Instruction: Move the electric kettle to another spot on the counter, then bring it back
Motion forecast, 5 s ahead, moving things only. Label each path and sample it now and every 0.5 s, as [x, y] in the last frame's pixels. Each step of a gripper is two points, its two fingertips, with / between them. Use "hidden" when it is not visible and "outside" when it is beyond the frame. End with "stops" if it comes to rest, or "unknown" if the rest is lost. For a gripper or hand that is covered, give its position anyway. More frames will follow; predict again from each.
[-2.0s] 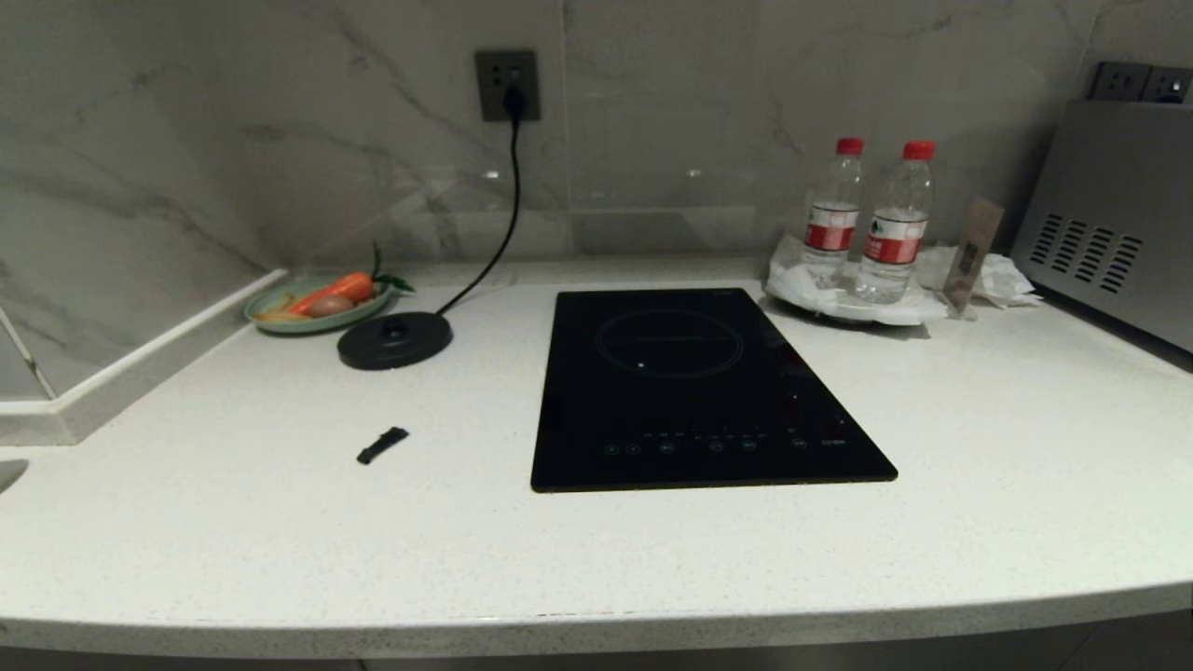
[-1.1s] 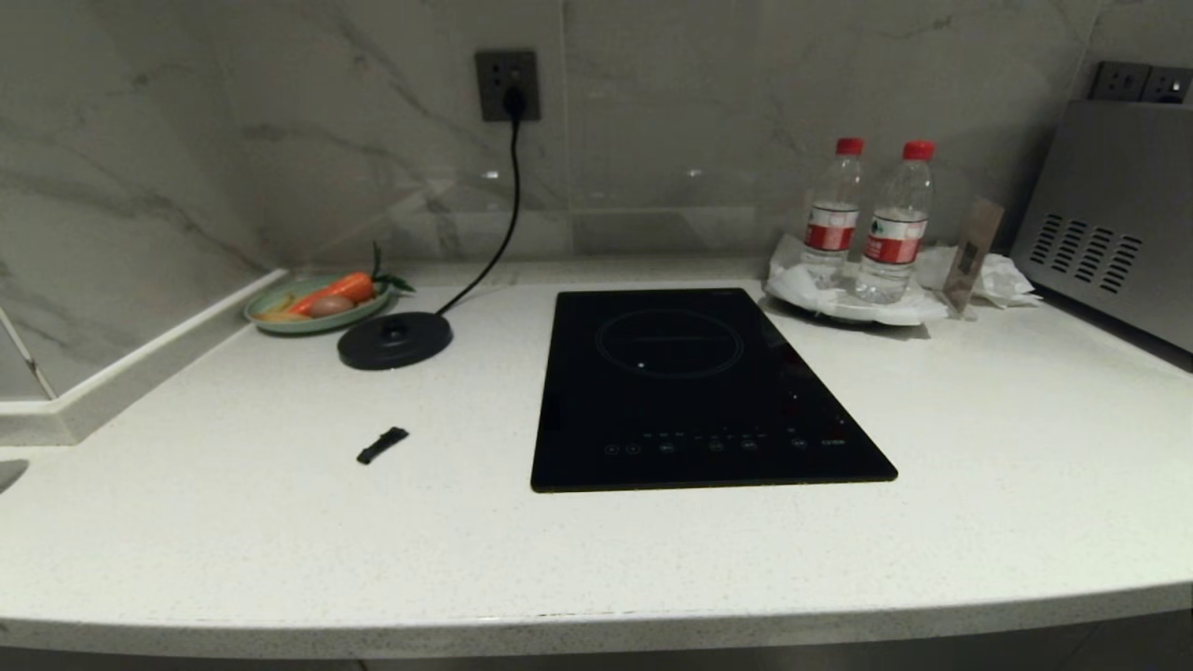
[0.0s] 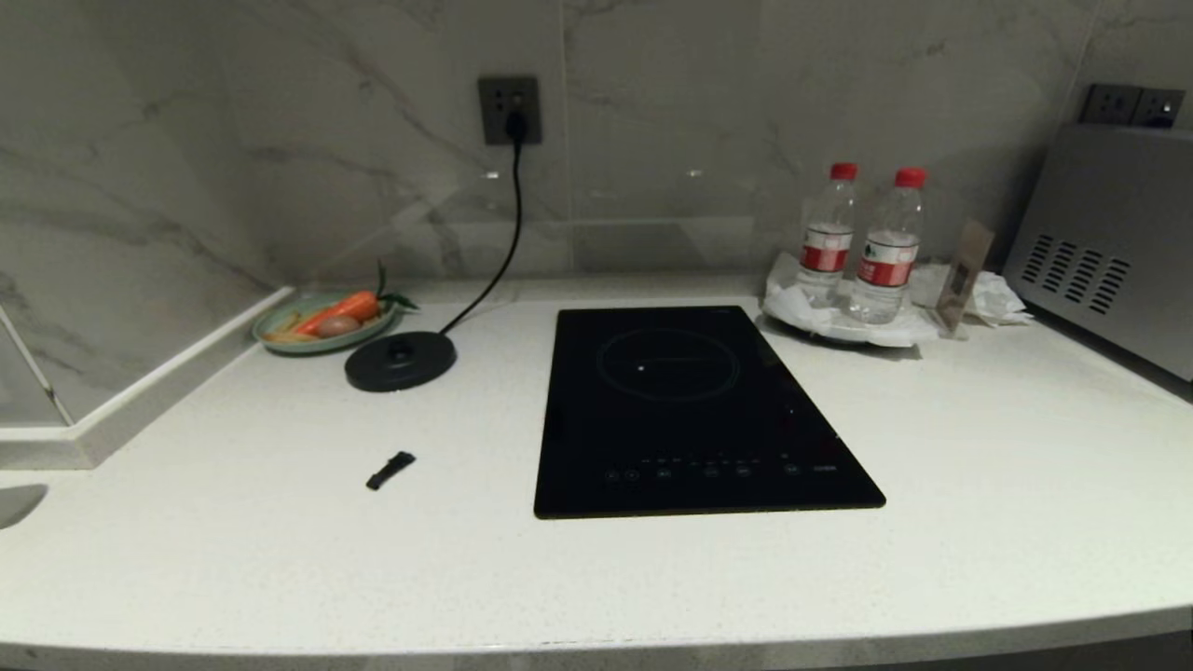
black electric kettle: hidden [2, 574] [7, 588] [12, 603] [19, 611] [22, 616] [24, 617] [142, 549] [337, 474] [443, 442] [460, 438]

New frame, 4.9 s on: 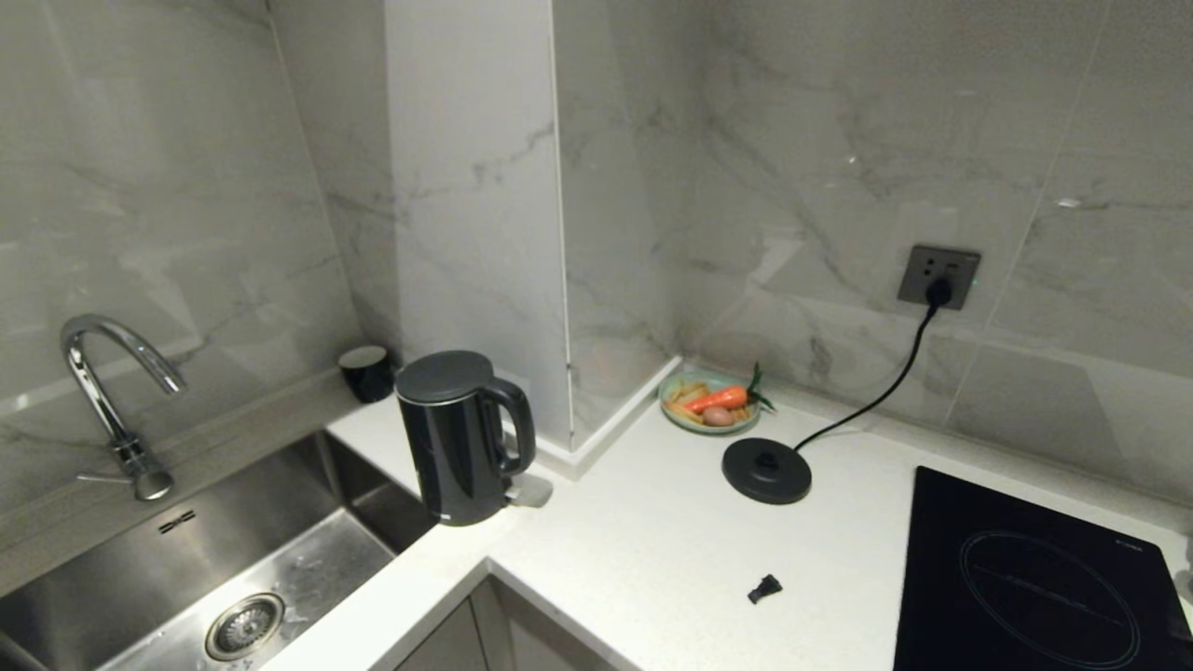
robot's left gripper: outside [48, 572]/[52, 573] [244, 424]/[247, 424] [388, 392]/[391, 393] [458, 388]/[460, 389] [488, 417]/[493, 419] [492, 420]/[540, 430] [500, 421]/[561, 432] [505, 420]/[571, 431] [516, 406]/[582, 417] [522, 398]/[588, 407]

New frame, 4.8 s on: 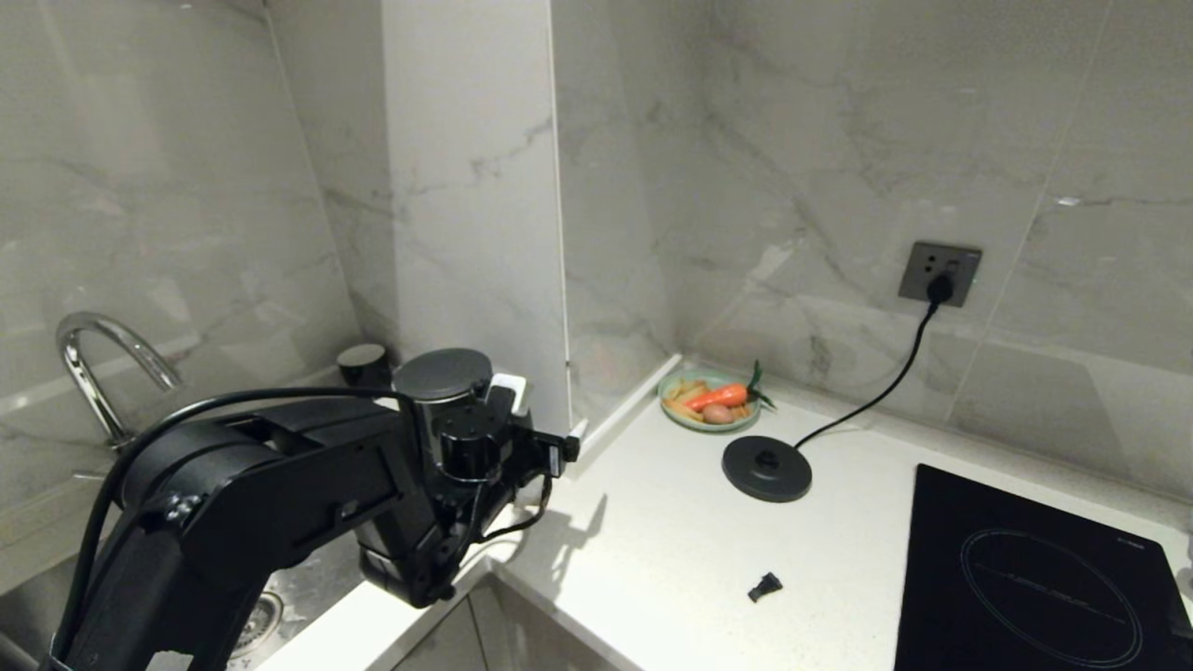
black electric kettle: [460, 438] [460, 438] [464, 438] [472, 437] [464, 442] [435, 449] [398, 452] [360, 456] [358, 455] [364, 454] [367, 460]
robot's left gripper: [520, 401]/[586, 411] [522, 391]/[588, 399] [532, 395]/[575, 400] [548, 391]/[563, 393] [537, 385]/[553, 386] [516, 382]/[534, 384] [484, 370]/[504, 372] [459, 373]/[481, 375] [463, 373]/[486, 375] stops

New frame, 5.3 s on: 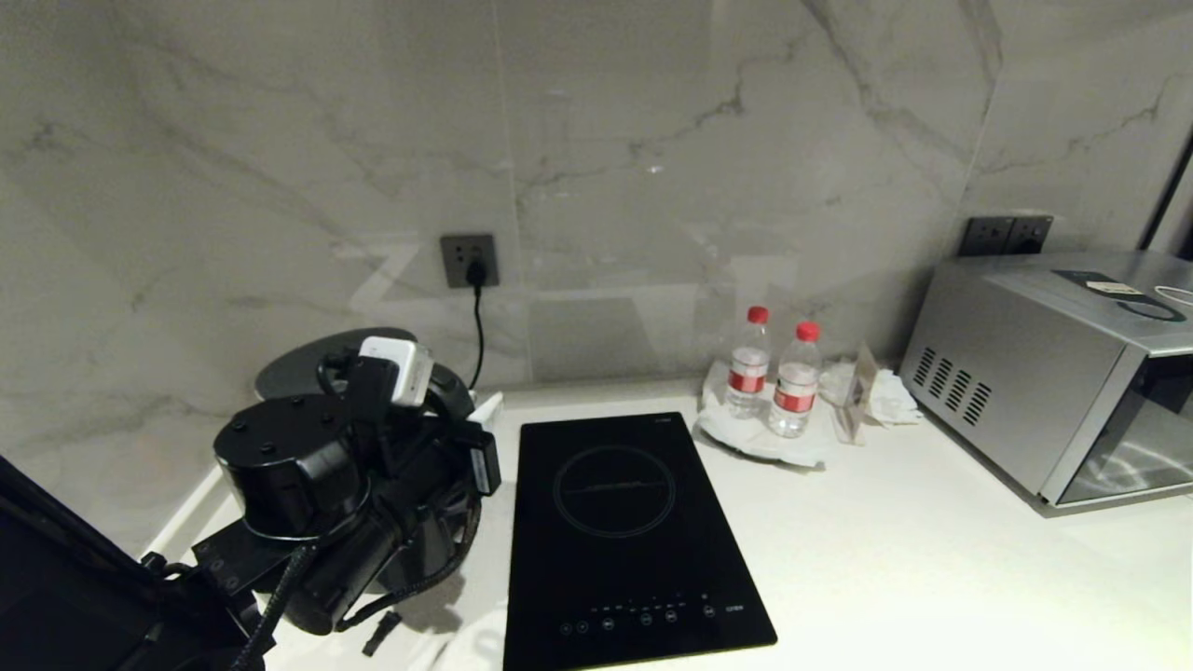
black electric kettle: [369, 464] [370, 459] [386, 444] [430, 416] [426, 414] [400, 418] [379, 432] [363, 448] [357, 453] [352, 457] [345, 461]
robot's left gripper: [469, 379]/[492, 381] [471, 377]/[495, 380] [480, 352]/[503, 353] [507, 338]/[528, 338] [494, 345]/[513, 345] [465, 348]/[483, 347] [443, 356]/[461, 355] [429, 373]/[447, 372] [421, 379]/[439, 378] [415, 391]/[434, 390] [413, 398]/[432, 397]

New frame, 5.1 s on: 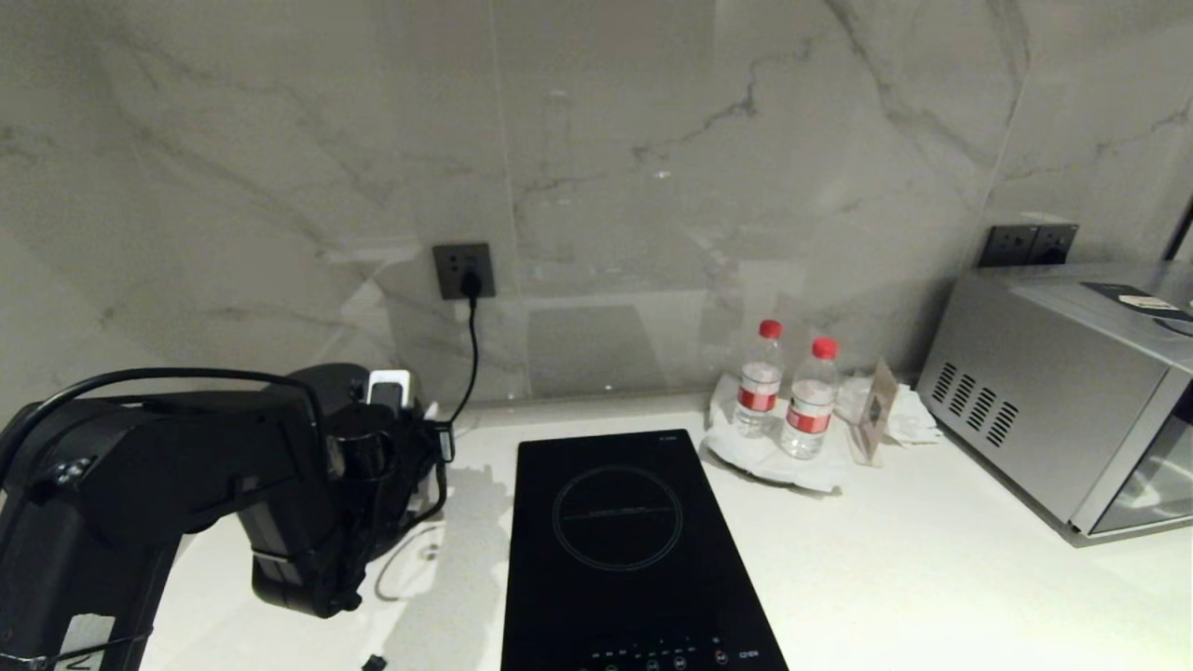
robot's left gripper: [413, 401]/[432, 400] [415, 400]/[444, 399] [400, 413]/[459, 411] [392, 435]/[463, 434] [377, 452]/[457, 451] [354, 463]/[441, 460] [344, 467]/[409, 463] [351, 449]/[354, 449] [316, 429]/[320, 429] [229, 442]/[233, 442] [102, 465]/[106, 465]

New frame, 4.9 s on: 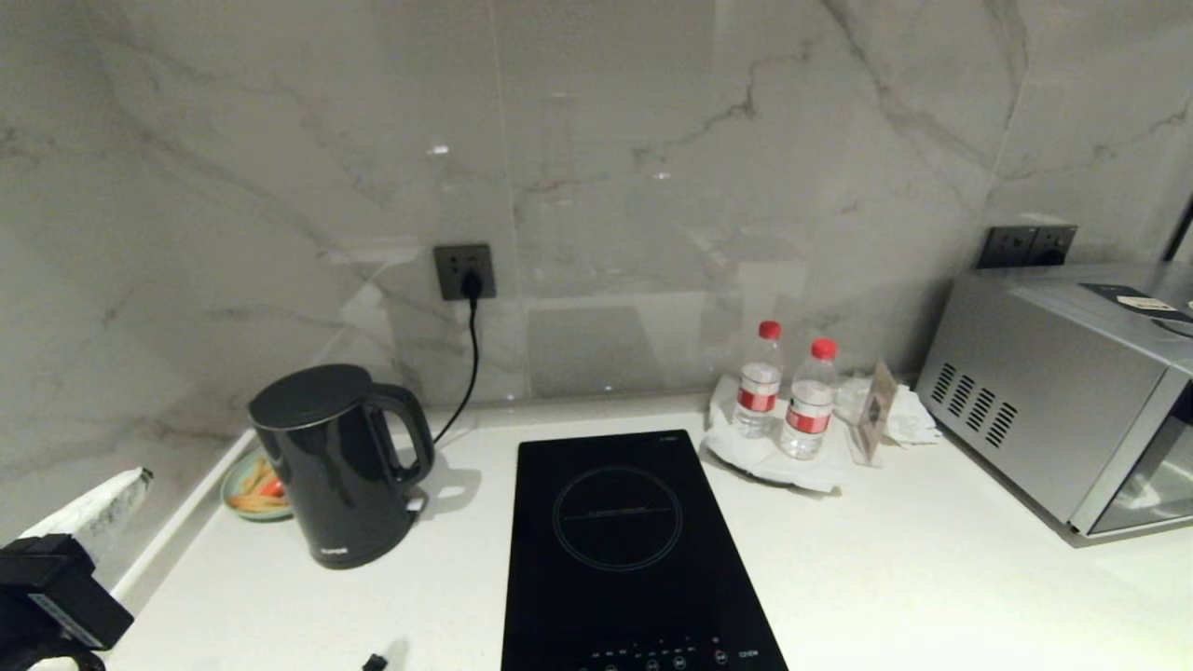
black electric kettle: [339, 464] [339, 464] [339, 464] [339, 464] [339, 464] [339, 464] [336, 462] [325, 455] [312, 447] [299, 439] [291, 434]
robot's left gripper: [136, 461]/[141, 460] [86, 479]/[91, 479] [138, 446]/[143, 446] outside outside outside outside outside outside outside outside

